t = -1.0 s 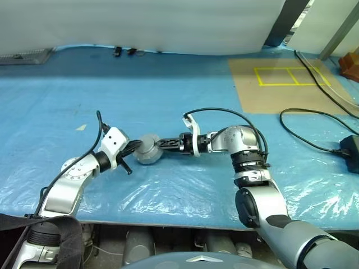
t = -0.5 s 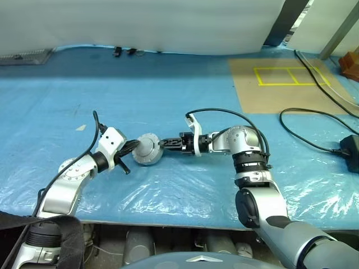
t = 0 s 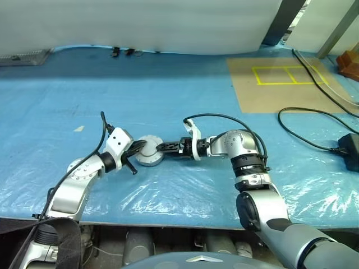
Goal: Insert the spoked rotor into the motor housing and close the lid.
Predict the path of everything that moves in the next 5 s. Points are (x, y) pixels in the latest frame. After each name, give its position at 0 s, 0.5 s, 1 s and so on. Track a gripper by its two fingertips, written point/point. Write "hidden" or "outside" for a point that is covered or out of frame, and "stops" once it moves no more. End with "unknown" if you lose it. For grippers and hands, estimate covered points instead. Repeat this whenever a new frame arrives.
round silver motor housing: (149, 151) (147, 150) (148, 139) (149, 113) (143, 103) (133, 110) (128, 114) (103, 120) (78, 126) (62, 132) (60, 135)
left gripper: (146, 141)/(142, 149) (145, 140)/(141, 147) (132, 133)/(129, 140) (118, 122)/(117, 127) (129, 114)/(129, 121) (134, 106)/(133, 115) (127, 105)/(127, 115) (99, 113)/(102, 121) (72, 120)/(76, 128) (55, 126)/(60, 133) (53, 127)/(59, 136)
right gripper: (156, 147)/(158, 151) (156, 146)/(158, 150) (158, 134)/(159, 139) (160, 110)/(161, 116) (154, 102)/(156, 108) (146, 108)/(149, 115) (147, 110)/(150, 116) (148, 105)/(151, 110) (149, 100)/(152, 104) (151, 102)/(147, 106) (154, 109)/(140, 115)

